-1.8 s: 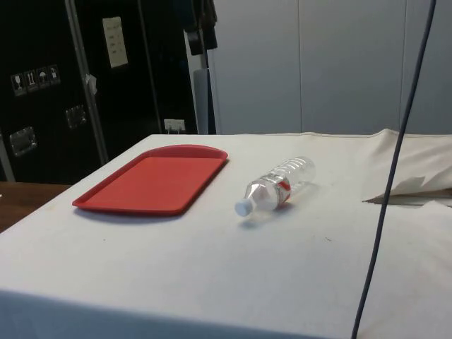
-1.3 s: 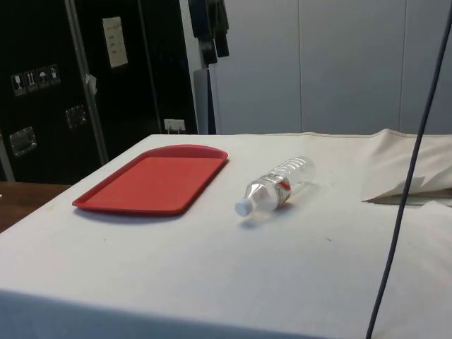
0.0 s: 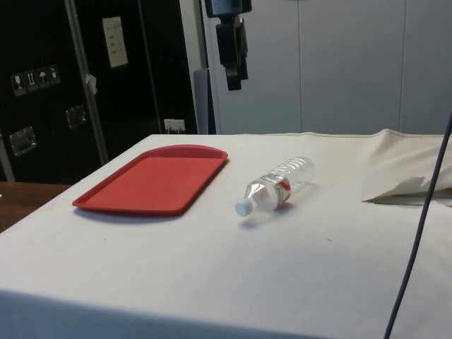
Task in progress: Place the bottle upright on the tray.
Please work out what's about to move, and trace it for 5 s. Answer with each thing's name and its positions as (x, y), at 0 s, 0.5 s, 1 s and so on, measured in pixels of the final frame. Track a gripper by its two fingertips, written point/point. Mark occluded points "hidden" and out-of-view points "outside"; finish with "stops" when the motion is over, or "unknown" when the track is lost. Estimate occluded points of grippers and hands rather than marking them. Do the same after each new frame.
black robot gripper: (242, 79)/(234, 89) (243, 86)/(237, 96) (248, 95)/(244, 105) (250, 105)/(250, 116) (251, 110)/(254, 122) (249, 114)/(259, 125) (248, 116)/(263, 126) (247, 118)/(266, 128) (246, 120)/(269, 130) stops

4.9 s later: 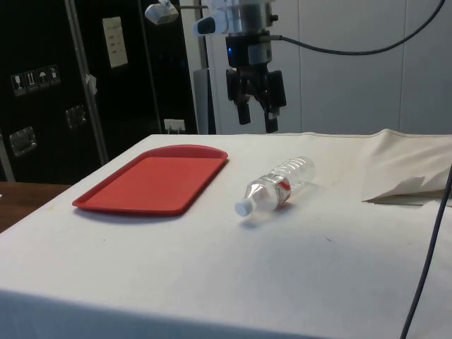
black robot gripper: (245, 123)/(271, 131) (244, 123)/(272, 131) (243, 124)/(274, 131) (242, 125)/(276, 130) (244, 128)/(281, 132) (245, 132)/(283, 135) (247, 135)/(285, 139) (248, 139)/(286, 143) (249, 140)/(287, 144) (248, 146)/(285, 151) (249, 152)/(285, 158)

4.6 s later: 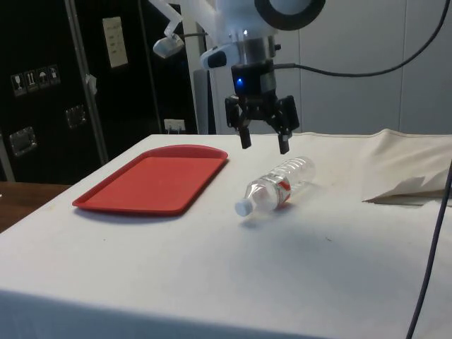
black robot gripper: (247, 147)/(284, 153) (249, 153)/(285, 160) (254, 160)/(290, 168) (254, 165)/(289, 174) (254, 165)/(289, 174) (255, 167)/(290, 175) (256, 172)/(290, 181) (256, 172)/(290, 182) (257, 172)/(291, 181) (258, 170)/(293, 178) (261, 170)/(295, 177)

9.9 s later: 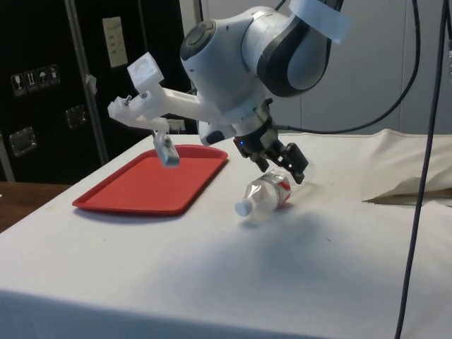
black robot gripper: (265, 169)/(299, 182) (261, 169)/(295, 182) (263, 172)/(294, 186) (265, 175)/(293, 191) (266, 176)/(293, 192) (267, 178)/(293, 194) (266, 177)/(292, 193) (266, 179)/(293, 194) (267, 182)/(293, 198) stops

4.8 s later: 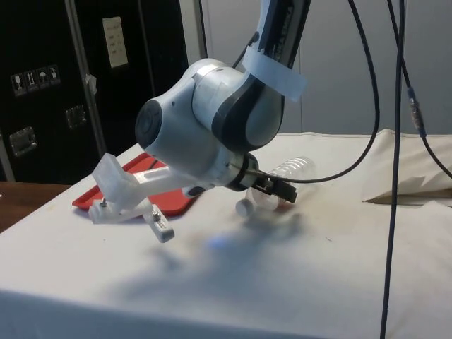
clear plastic bottle: (278, 184) (278, 184) (278, 184) (279, 184) (281, 180) (280, 173) (279, 165) (276, 154) (272, 148) (266, 150) (260, 153)
black robot gripper: (268, 183)/(294, 198) (265, 182)/(292, 197) (264, 181)/(290, 197) (265, 182)/(288, 196) (268, 180)/(285, 192) (267, 173)/(284, 184) (266, 166)/(283, 177) (264, 154)/(280, 165) (260, 148)/(275, 158) (254, 148)/(270, 157) (248, 149)/(263, 159)

